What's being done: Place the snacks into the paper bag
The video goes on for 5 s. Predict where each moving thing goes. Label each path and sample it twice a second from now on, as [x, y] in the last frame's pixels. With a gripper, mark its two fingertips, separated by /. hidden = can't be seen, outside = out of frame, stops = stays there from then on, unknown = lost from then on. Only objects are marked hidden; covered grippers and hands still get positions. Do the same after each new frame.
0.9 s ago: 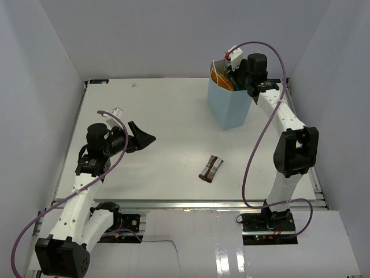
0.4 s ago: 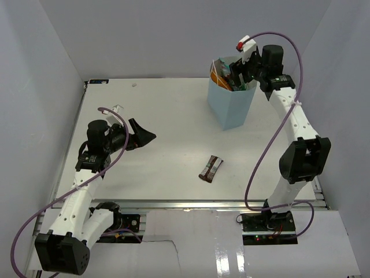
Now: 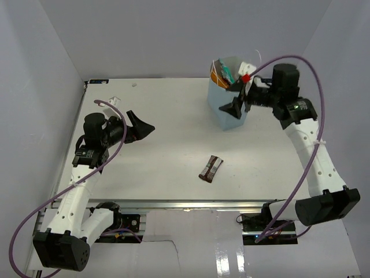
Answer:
brown snack bar: [211, 169] [211, 169] [211, 169] [204, 169] [196, 153] [200, 72] [232, 44] [238, 64] [239, 76] [238, 81] [238, 81]
robot's left gripper: [141, 130]/[154, 127] [142, 140]/[154, 135] [142, 145]/[154, 140] [141, 147]/[152, 141] [140, 146]/[152, 141] [140, 143]/[152, 138] [140, 142]/[152, 137] [140, 142]/[152, 137] [139, 142]/[151, 137] [137, 142]/[150, 137] [130, 135]/[144, 129]
robot's right gripper: [218, 108]/[225, 90] [212, 168]/[224, 158] [207, 164]/[222, 161] [201, 164]/[207, 163] [192, 150]/[192, 149] [194, 63]/[194, 63] [232, 34]/[233, 34] [237, 57]/[237, 57] [236, 66]/[237, 66] [234, 76]/[244, 69] [237, 77]/[254, 63]

